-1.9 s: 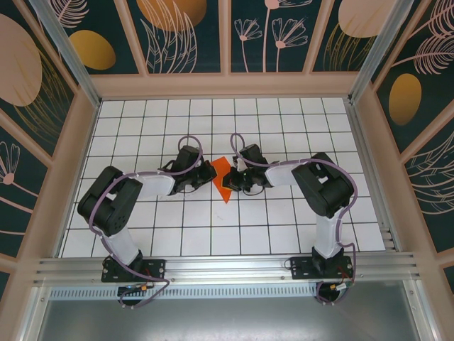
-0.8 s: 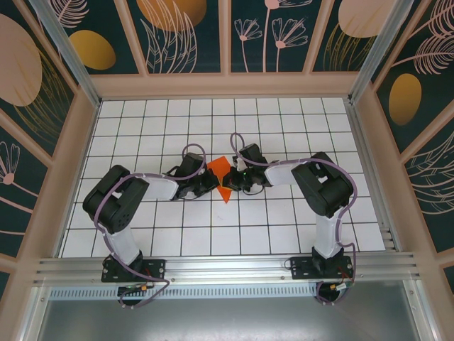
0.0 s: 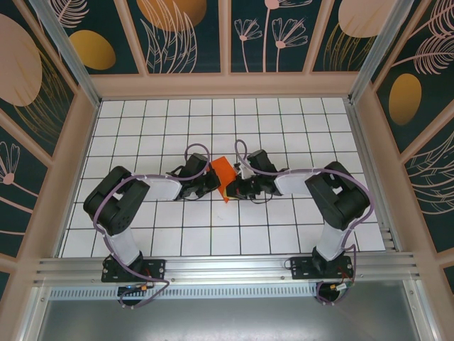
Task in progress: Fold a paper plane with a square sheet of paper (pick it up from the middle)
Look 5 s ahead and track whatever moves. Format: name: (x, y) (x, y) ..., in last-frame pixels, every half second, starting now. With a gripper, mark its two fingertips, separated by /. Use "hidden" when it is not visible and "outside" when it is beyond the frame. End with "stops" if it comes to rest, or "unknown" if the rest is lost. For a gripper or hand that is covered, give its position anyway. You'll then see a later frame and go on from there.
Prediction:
robot's right gripper: (225, 195)/(225, 195) (224, 202)/(225, 202) (225, 203)/(225, 203) (225, 194)/(225, 194) (227, 193)/(227, 193) (228, 186)/(229, 186) (233, 176)/(233, 176) (236, 172)/(236, 172) (236, 170)/(236, 170) (228, 183)/(229, 183) (228, 185)/(229, 185)

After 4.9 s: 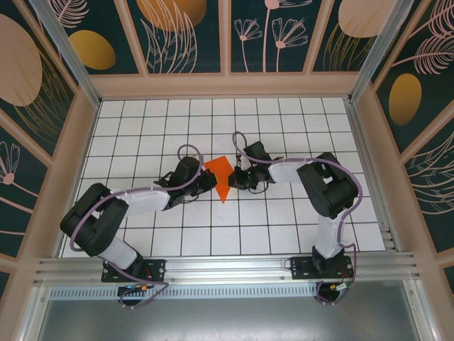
robot's left gripper: (215, 180)/(216, 180) (223, 195)/(224, 194) (223, 197)/(224, 197) (223, 197)/(224, 197) (223, 197)/(224, 197) (222, 198)/(223, 198) (221, 199)/(221, 199) (223, 192)/(223, 192) (226, 195)/(227, 195) stops
robot's right gripper: (228, 185)/(229, 185) (228, 184)/(228, 185) (227, 187)/(228, 187) (228, 186)/(228, 186) (225, 189)/(226, 189) (227, 188)/(227, 188) (237, 173)/(238, 173) (229, 188)/(230, 188) (229, 189)/(229, 189) (229, 188)/(229, 188) (236, 176)/(236, 176)

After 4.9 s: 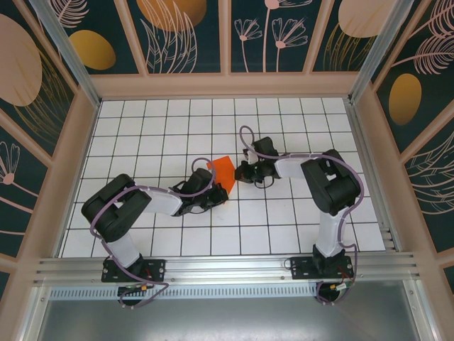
orange folded paper: (221, 176) (221, 177) (221, 178) (221, 178) (221, 178) (228, 164) (230, 166) (234, 171) (233, 173) stops
robot's left gripper: (227, 198)/(227, 197) (226, 198)/(226, 198) (220, 186)/(222, 186) (216, 187)/(218, 186) (216, 188)/(217, 187) (213, 184)/(216, 183) (206, 169)/(217, 168) (215, 177)/(227, 182) (222, 179)/(231, 185) (226, 182)/(230, 185) (225, 186)/(226, 187)
robot's right gripper: (235, 178)/(235, 178) (241, 167)/(241, 167) (239, 171)/(244, 173) (234, 178)/(239, 180) (228, 180)/(232, 182) (232, 173)/(233, 173) (232, 168)/(232, 169) (234, 173)/(235, 174) (235, 177)/(235, 177) (232, 174)/(236, 178) (239, 162)/(246, 169)

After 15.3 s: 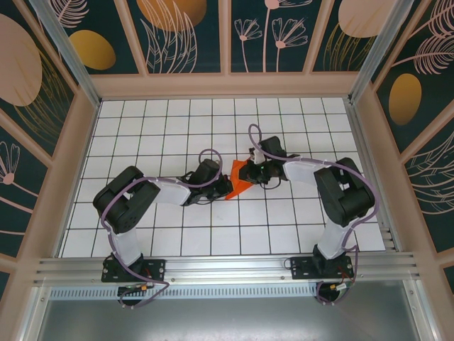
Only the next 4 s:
orange folded paper: (240, 177) (240, 177) (240, 177) (240, 176) (240, 176) (240, 177) (237, 181) (236, 183) (235, 184)

